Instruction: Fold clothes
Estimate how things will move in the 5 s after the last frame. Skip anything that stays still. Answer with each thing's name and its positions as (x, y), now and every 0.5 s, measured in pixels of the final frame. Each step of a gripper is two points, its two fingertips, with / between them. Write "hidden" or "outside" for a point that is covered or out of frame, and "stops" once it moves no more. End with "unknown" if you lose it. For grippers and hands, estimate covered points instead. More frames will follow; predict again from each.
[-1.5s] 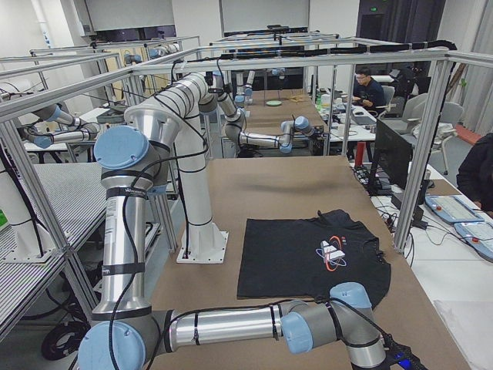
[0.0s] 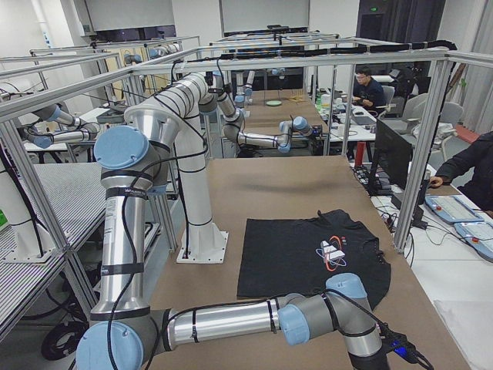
left gripper: (316, 157)/(320, 156) (319, 163)/(323, 161) (322, 169)/(325, 167) (325, 175)/(328, 172) (332, 183)/(334, 181) (339, 192)/(341, 190) (340, 194)/(343, 192) stops
right gripper: outside outside outside (394, 367)/(405, 367) (386, 351)/(395, 350) (377, 334)/(384, 332) (369, 332)/(376, 330) (361, 329)/(368, 328) (359, 328)/(365, 327) (358, 327)/(363, 326) (356, 312)/(360, 311)

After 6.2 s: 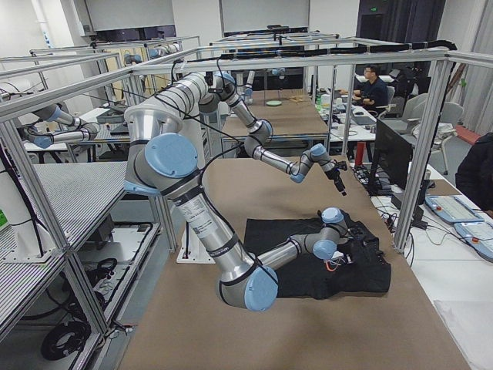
left gripper: (344, 197)/(347, 194) (344, 197)/(347, 194) (344, 197)/(347, 194) (344, 197)/(347, 194) (343, 197)/(346, 195) (343, 198)/(346, 197) (342, 203)/(345, 201) (340, 210)/(343, 208) stops
right gripper: (349, 263)/(352, 262) (345, 257)/(348, 256) (346, 254)/(350, 253) (348, 252)/(353, 251) (352, 250)/(356, 249) (356, 248)/(360, 247) stops

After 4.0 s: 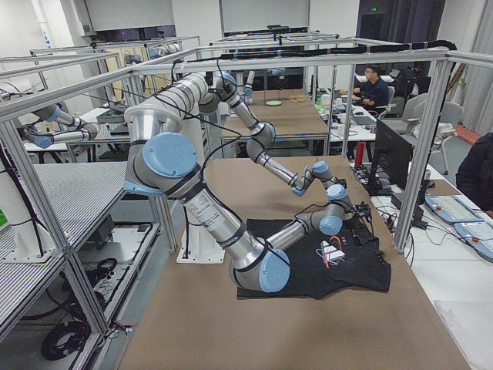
left gripper: (340, 211)/(342, 210) (340, 209)/(342, 208) (340, 207)/(342, 206) (340, 205)/(342, 204) (343, 208)/(344, 207) (344, 215)/(346, 214) (344, 227)/(345, 226) (344, 228)/(346, 227) (344, 229)/(347, 228) (341, 233)/(345, 231) (336, 237)/(340, 234)

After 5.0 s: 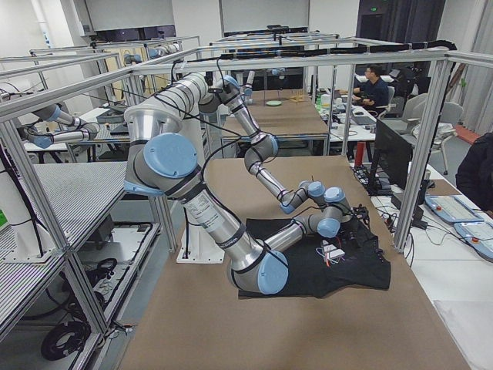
left gripper: (336, 237)/(340, 234) (330, 234)/(335, 232) (324, 227)/(329, 225) (319, 216)/(324, 214) (313, 205)/(318, 203) (307, 199)/(312, 198) (300, 197)/(306, 200) (289, 197)/(294, 199) (280, 197)/(284, 198) stops
right gripper: (354, 248)/(358, 247) (352, 249)/(356, 248) (344, 251)/(349, 250) (332, 254)/(338, 253) (321, 257)/(327, 256) (306, 265)/(313, 264) (289, 279)/(295, 278) (270, 287)/(276, 287) (253, 295)/(259, 294) (248, 296)/(252, 295) (242, 297)/(246, 297)

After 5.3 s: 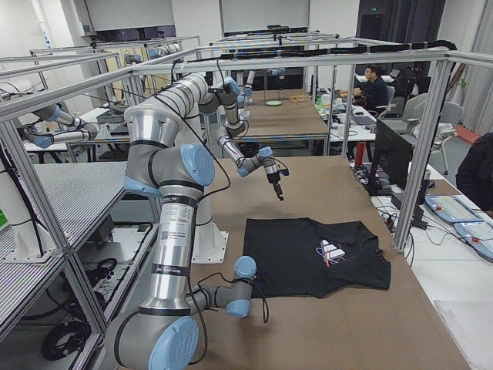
black printed T-shirt: (312, 257) (312, 257) (312, 257) (312, 257) (312, 256) (311, 256) (310, 256) (306, 255) (302, 254) (296, 253) (290, 253)
left gripper: (279, 198)/(283, 200) (276, 198)/(279, 200) (273, 199)/(276, 200) (269, 200)/(272, 201) (261, 207)/(264, 208) (254, 213)/(256, 214) (248, 216)/(250, 217) (246, 211)/(248, 211) (245, 205)/(246, 205) (242, 199)/(244, 199) (245, 192)/(247, 192)
right gripper: (238, 298)/(241, 298) (238, 295)/(241, 294) (238, 291)/(240, 290) (237, 287)/(239, 287) (237, 287)/(239, 286) (236, 286)/(238, 285) (235, 284)/(237, 284) (231, 282)/(233, 281) (227, 279)/(229, 278) (222, 277)/(225, 276) (222, 279)/(224, 278)

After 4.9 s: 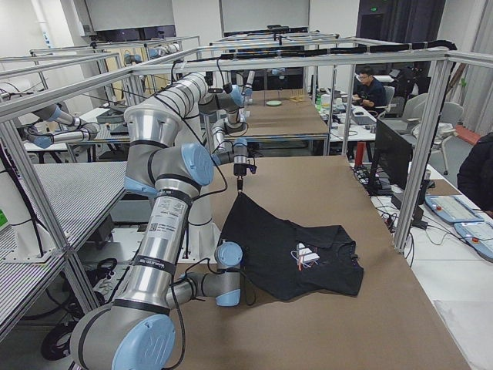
black printed T-shirt: (287, 253) (299, 254) (310, 256) (315, 257) (317, 257) (320, 257) (323, 257) (323, 258) (323, 259) stops
left gripper: (239, 193)/(241, 193) (262, 191)/(264, 191) (285, 191)/(287, 191) (302, 194)/(304, 193) (311, 196)/(314, 196) (321, 199)/(324, 198) (330, 201)/(333, 200) (331, 201)/(334, 200) (331, 202)/(334, 200) (333, 203)/(337, 201) (335, 201)/(341, 201)
right gripper: (216, 278)/(218, 277) (240, 279)/(243, 279) (266, 280)/(268, 279) (295, 277)/(297, 276) (311, 281)/(313, 280) (327, 284)/(329, 283) (342, 287)/(345, 287) (346, 285)/(350, 284) (347, 284)/(352, 282) (348, 280)/(355, 279) (348, 277)/(356, 276)

